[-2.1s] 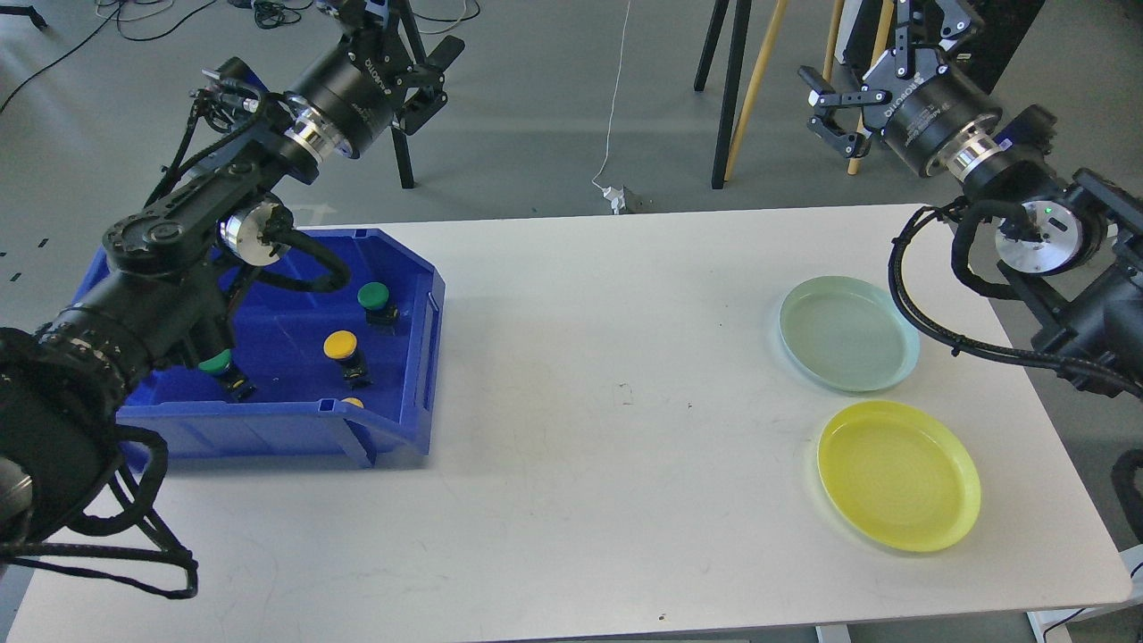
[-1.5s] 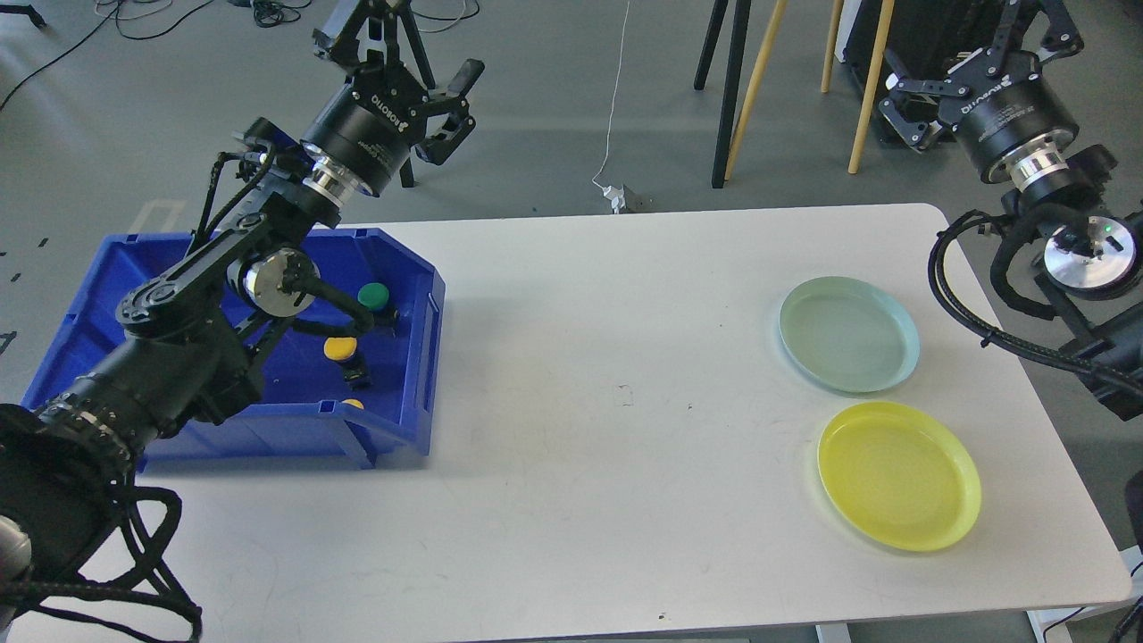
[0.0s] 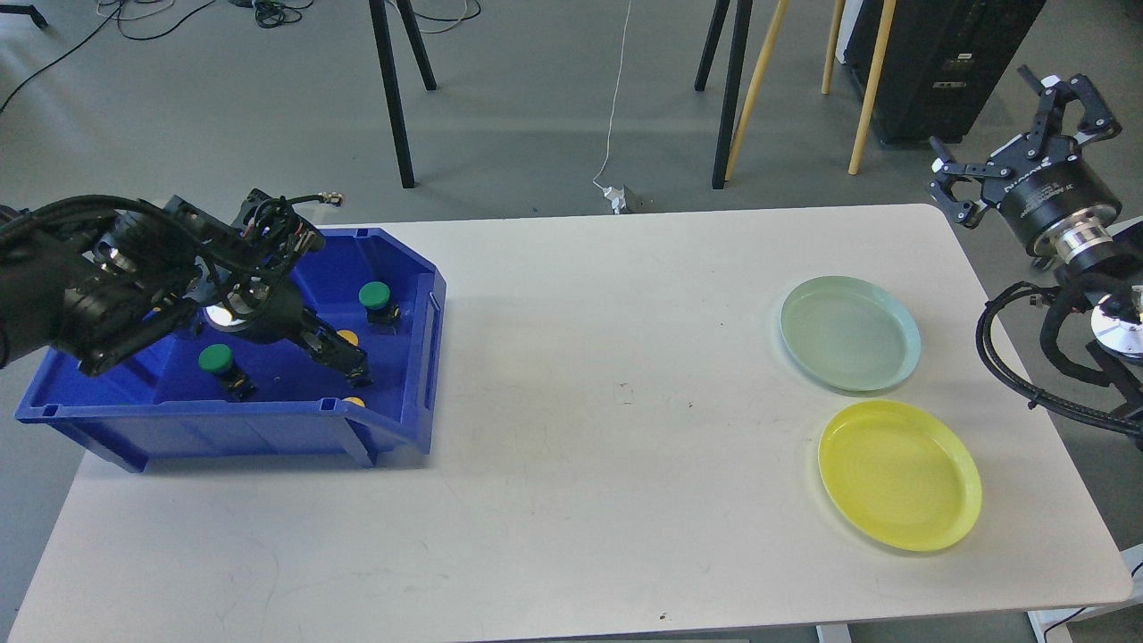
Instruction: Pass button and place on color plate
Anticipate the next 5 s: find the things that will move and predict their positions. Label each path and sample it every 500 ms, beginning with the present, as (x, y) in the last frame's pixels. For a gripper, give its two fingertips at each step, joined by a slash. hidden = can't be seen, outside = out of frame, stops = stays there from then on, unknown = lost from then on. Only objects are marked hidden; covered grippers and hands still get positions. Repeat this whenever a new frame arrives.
yellow push button: (348, 359) (348, 359) (349, 358) (379, 317) (518, 159) (686, 237) (687, 235) (737, 240) (809, 248) (886, 366) (915, 474)
robot's left gripper: (347, 356)/(299, 320) (347, 359)/(313, 334) (346, 350)/(325, 334) (337, 313)/(335, 311) (529, 147)/(527, 148) (654, 235)/(651, 236) (653, 234)/(651, 236) (649, 230)/(647, 232) (646, 187)/(622, 233) (501, 80)/(479, 128) (340, 280)/(285, 249)
robot's right gripper: (1022, 71)/(938, 134) (1018, 90)/(936, 152) (1017, 102)/(936, 163) (1016, 103)/(936, 164) (900, 129)/(840, 212) (760, 177)/(724, 264) (700, 185)/(682, 235) (695, 211)/(695, 211) (717, 205)/(717, 205) (892, 400)/(892, 400) (964, 454)/(889, 487)

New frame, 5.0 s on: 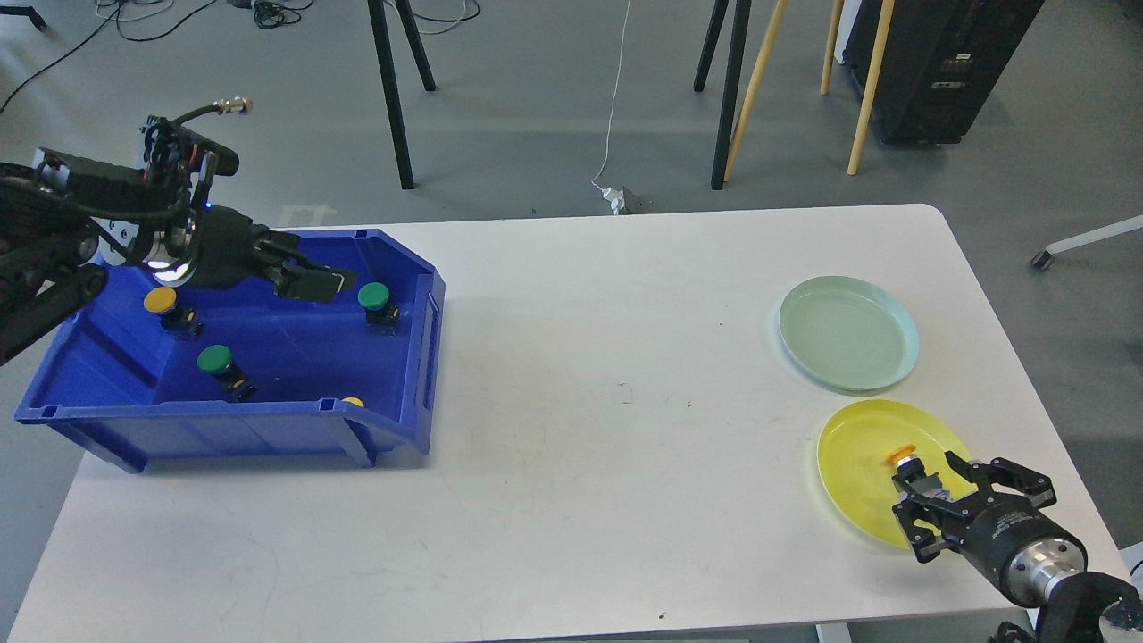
green push button: (227, 373) (227, 373) (227, 373) (227, 373) (227, 373) (357, 319) (515, 266) (664, 216) (663, 215) (661, 213) (690, 222)
robot's left gripper: (338, 283)/(284, 252) (264, 358)/(205, 330) (239, 371)/(180, 344) (229, 378)/(189, 360) (218, 358)/(213, 356) (343, 220)/(340, 220) (627, 206)/(623, 207) (640, 208)/(636, 210) (641, 208)/(637, 210) (641, 206)/(636, 208) (644, 172)/(614, 206)
robot's right gripper: (966, 451)/(891, 484) (1047, 260)/(952, 294) (1033, 268)/(939, 302) (1031, 289)/(938, 322) (1032, 309)/(940, 340) (995, 254)/(919, 319) (833, 210)/(796, 298) (758, 171)/(725, 254) (687, 191)/(672, 238) (662, 209)/(662, 210) (668, 214)/(668, 214)

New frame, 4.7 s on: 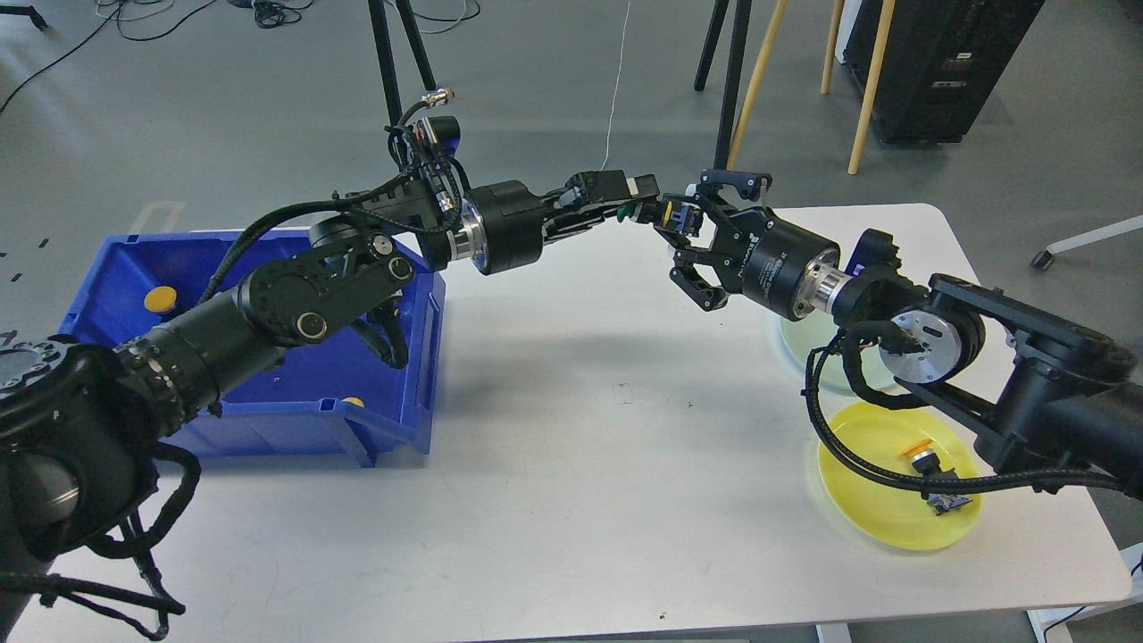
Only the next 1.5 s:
green push button: (659, 211) (720, 232) (885, 309) (859, 325)
robot's left gripper: (647, 189)/(616, 213) (644, 171)/(614, 205) (643, 171)/(613, 205) (625, 113)/(606, 164)
robot's right gripper: (658, 210)/(658, 210) (722, 215)/(722, 215) (901, 308)/(901, 309) (904, 304)/(854, 352)

